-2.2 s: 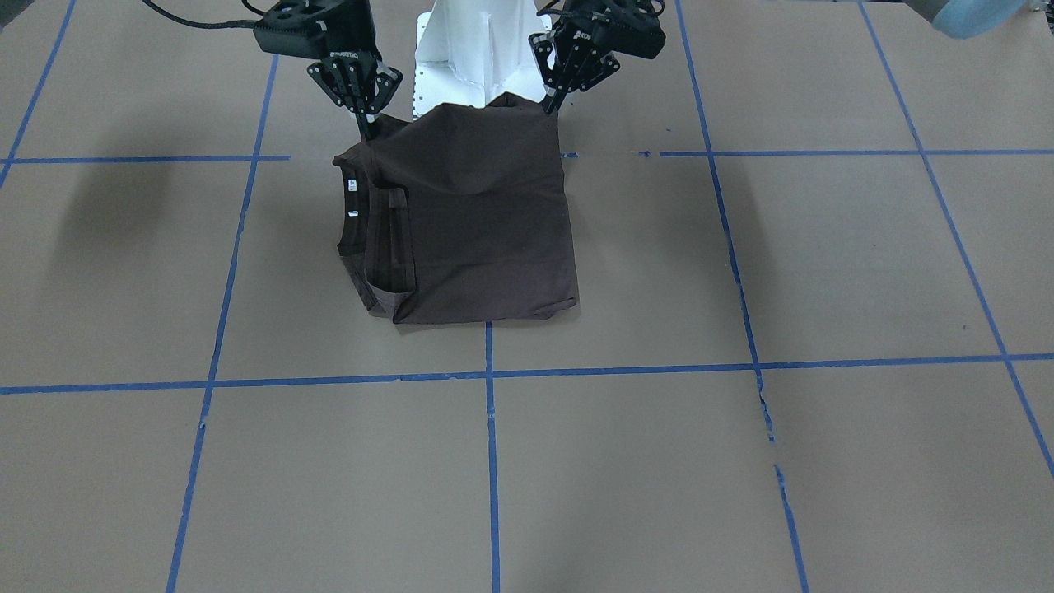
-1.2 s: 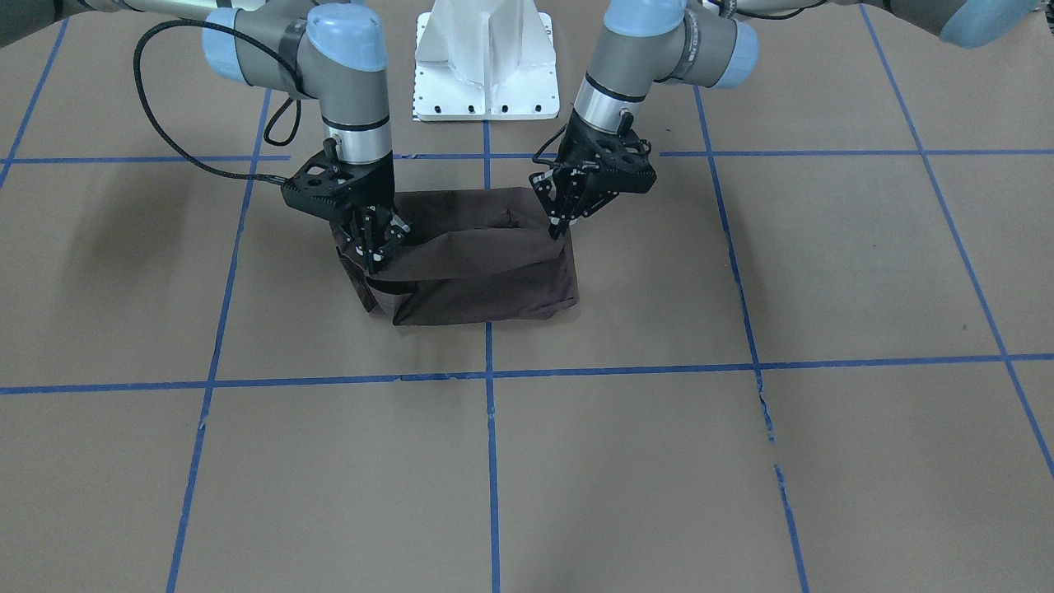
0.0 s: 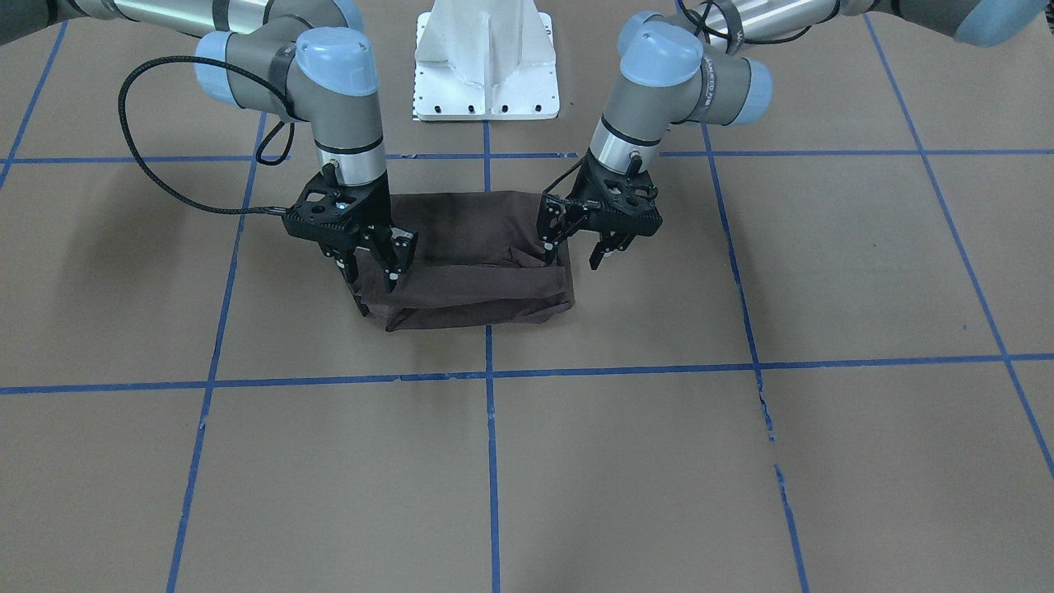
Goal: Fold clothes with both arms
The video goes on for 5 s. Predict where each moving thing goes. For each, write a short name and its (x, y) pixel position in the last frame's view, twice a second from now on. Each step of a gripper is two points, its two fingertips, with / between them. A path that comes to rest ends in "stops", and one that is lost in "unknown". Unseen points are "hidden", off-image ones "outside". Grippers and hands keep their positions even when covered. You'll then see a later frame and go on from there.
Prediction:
robot's left gripper: (587, 269)/(551, 264) (612, 269)/(556, 260) (631, 276)/(575, 264) (636, 277)/(580, 264) (636, 276)/(580, 264) (635, 274)/(579, 262) (602, 255)/(548, 245) (566, 238)/(514, 230) (560, 244)/(508, 240) (561, 275)/(507, 273) (600, 347)/(543, 353)
robot's right gripper: (390, 290)/(357, 283) (447, 256)/(388, 251) (469, 256)/(411, 256) (461, 267)/(405, 268) (434, 302)/(375, 301) (387, 395)/(321, 390) (374, 420)/(302, 420) (366, 407)/(295, 409) (362, 406)/(291, 408) stops

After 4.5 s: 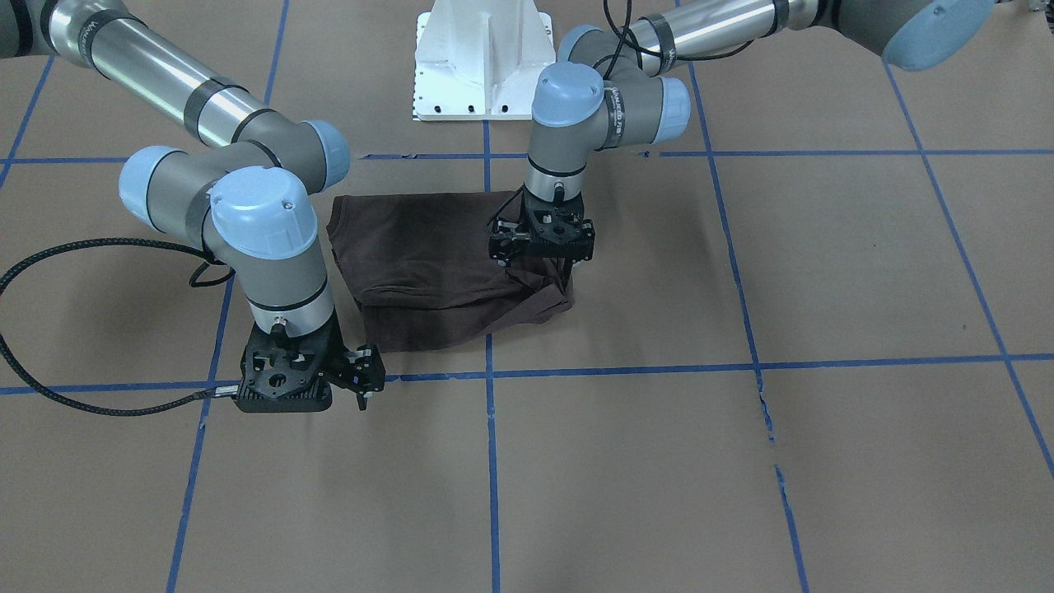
robot's left gripper: (563, 279)/(509, 278) (604, 353)/(547, 359) (631, 372)/(570, 374) (594, 296)/(536, 289) (575, 288)/(535, 285) (588, 306)/(555, 306) (583, 312)/(562, 313) (570, 310)/(555, 310) (567, 310)/(566, 310) (586, 329)/(586, 329) (587, 322)/(563, 321)
robot's right gripper: (361, 406)/(290, 408) (358, 403)/(287, 405) (367, 385)/(297, 388) stops

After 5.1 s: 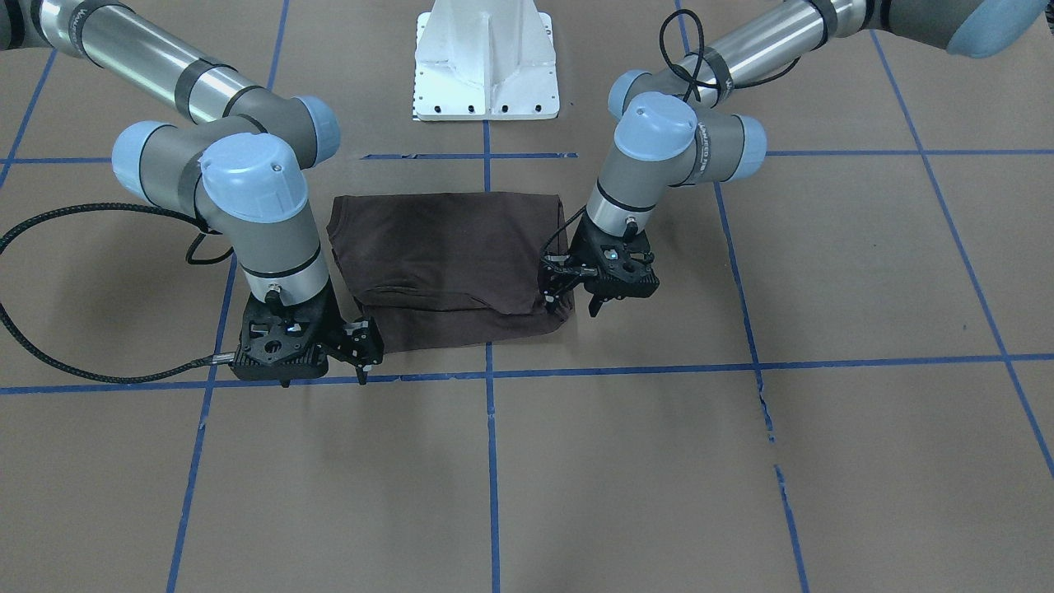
dark brown T-shirt: (450, 269) (468, 277) (486, 285) (500, 292) (506, 294) stops
robot's left gripper: (586, 316)/(555, 314) (563, 296)/(542, 295) (571, 307)/(570, 307) (612, 339)/(611, 339) (646, 346)/(620, 344) (773, 316)/(710, 301) (974, 269)/(902, 247) outside/(1039, 198) outside outside outside
robot's right gripper: (361, 381)/(291, 384) (360, 382)/(290, 384) (359, 382)/(289, 384) (360, 380)/(290, 383) (359, 370)/(290, 374) (271, 371)/(196, 382) (41, 357)/outside outside outside outside outside

